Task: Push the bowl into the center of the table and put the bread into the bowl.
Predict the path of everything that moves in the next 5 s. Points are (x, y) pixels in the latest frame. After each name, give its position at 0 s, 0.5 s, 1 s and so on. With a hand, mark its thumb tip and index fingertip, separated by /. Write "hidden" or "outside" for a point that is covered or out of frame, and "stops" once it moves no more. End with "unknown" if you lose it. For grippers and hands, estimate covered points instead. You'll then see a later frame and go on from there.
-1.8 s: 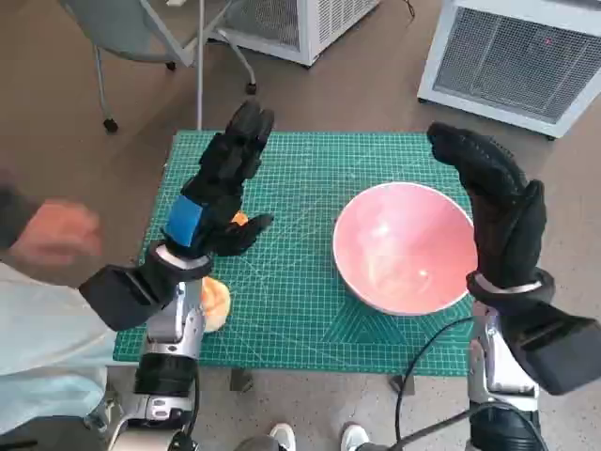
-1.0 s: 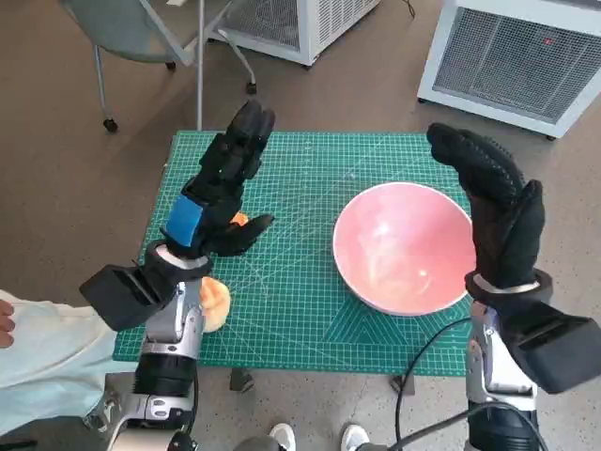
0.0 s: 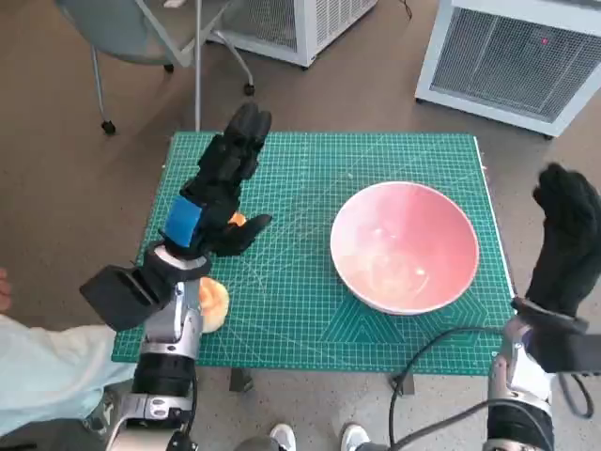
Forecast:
pink bowl: (405, 248) (401, 245) (398, 241) (390, 237) (362, 231) (342, 232) (334, 232) stops
left robot hand: (269, 218)/(266, 115) (264, 217)/(258, 115) (259, 217)/(251, 115) (253, 216)/(243, 116) (247, 216)/(232, 116) (242, 219)/(224, 119) (239, 221)/(221, 121) (236, 219)/(217, 119) (243, 215)/(225, 116) (253, 212)/(240, 109) (246, 219)/(247, 112)
right robot hand: (599, 202)/(551, 168) (570, 202)/(525, 174) (540, 201)/(498, 180) (511, 197)/(472, 181) (483, 179)/(444, 168) (459, 173)/(420, 164) (452, 165)/(414, 158) (493, 143)/(447, 124) (512, 166)/(445, 123) (527, 200)/(439, 135) (543, 216)/(445, 142)

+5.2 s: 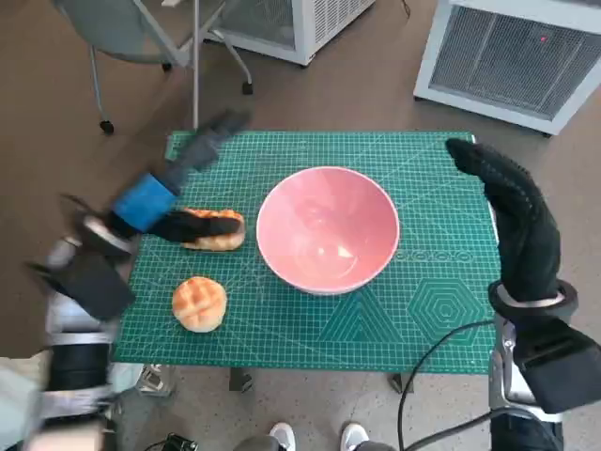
oblong ridged bread: (216, 229) (216, 229) (216, 229) (216, 230) (217, 231) (215, 215) (223, 173) (271, 163) (329, 201) (340, 229) (330, 248)
left robot hand: (239, 225)/(246, 117) (212, 224)/(225, 133) (212, 234)/(235, 161) (217, 243)/(239, 184) (223, 245)/(237, 199) (220, 233)/(237, 192) (223, 197)/(252, 149) (263, 187)/(303, 138) (313, 219)/(363, 178) (322, 242)/(377, 200) (313, 250)/(375, 195)
right robot hand: (548, 218)/(449, 143) (539, 216)/(439, 145) (532, 203)/(437, 146) (532, 200)/(436, 145) (530, 201)/(434, 147) (528, 202)/(432, 149) (527, 201)/(430, 149) (523, 203)/(427, 152) (522, 207)/(426, 155) stops

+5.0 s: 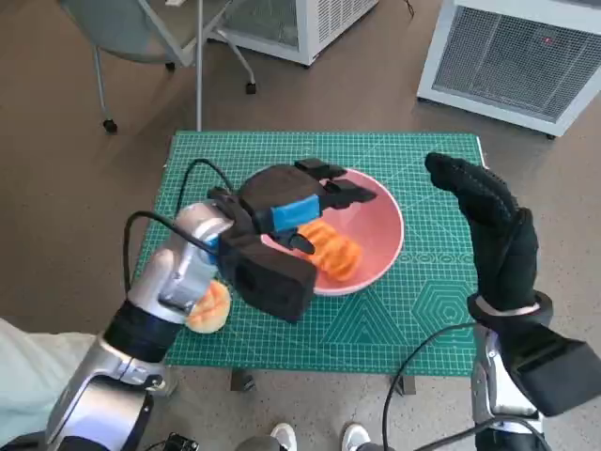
round bread bun: (203, 304) (203, 304) (203, 304) (203, 304) (203, 304) (203, 304) (203, 304) (201, 299) (193, 260) (208, 198) (281, 189)
left robot hand: (313, 250)/(375, 195) (287, 256)/(350, 166) (174, 262)/(224, 155) (166, 300)/(225, 206) (167, 325)/(227, 239) (183, 331)/(239, 253) (188, 327)/(240, 272) (192, 321)/(231, 278) (182, 280)/(216, 241) (199, 224)/(229, 178) (270, 213)/(307, 171)
right robot hand: (525, 210)/(429, 159) (519, 213)/(425, 161) (517, 209)/(424, 156) (509, 208)/(416, 158) stops

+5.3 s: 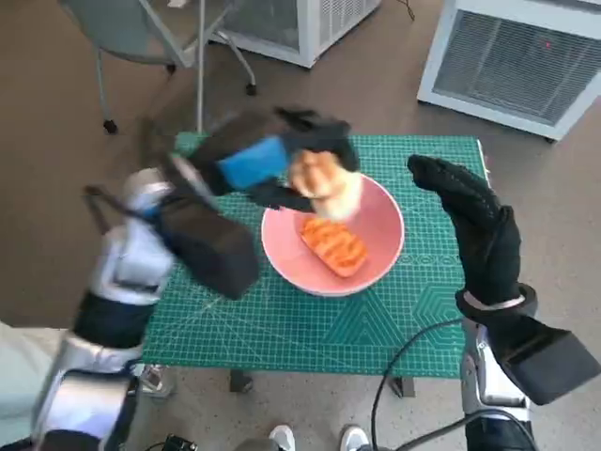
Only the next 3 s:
round bread bun: (325, 184) (341, 200) (357, 215) (352, 216) stops
left robot hand: (313, 207)/(354, 166) (321, 216)/(370, 163) (330, 225)/(387, 159) (329, 206)/(365, 114) (327, 180)/(337, 67) (318, 181)/(329, 69) (309, 185)/(326, 70)
right robot hand: (507, 208)/(412, 161) (517, 210)/(421, 160) (528, 211)/(430, 159) (540, 207)/(438, 153) (558, 190)/(447, 135) (566, 169)/(449, 111) (559, 159)/(444, 101)

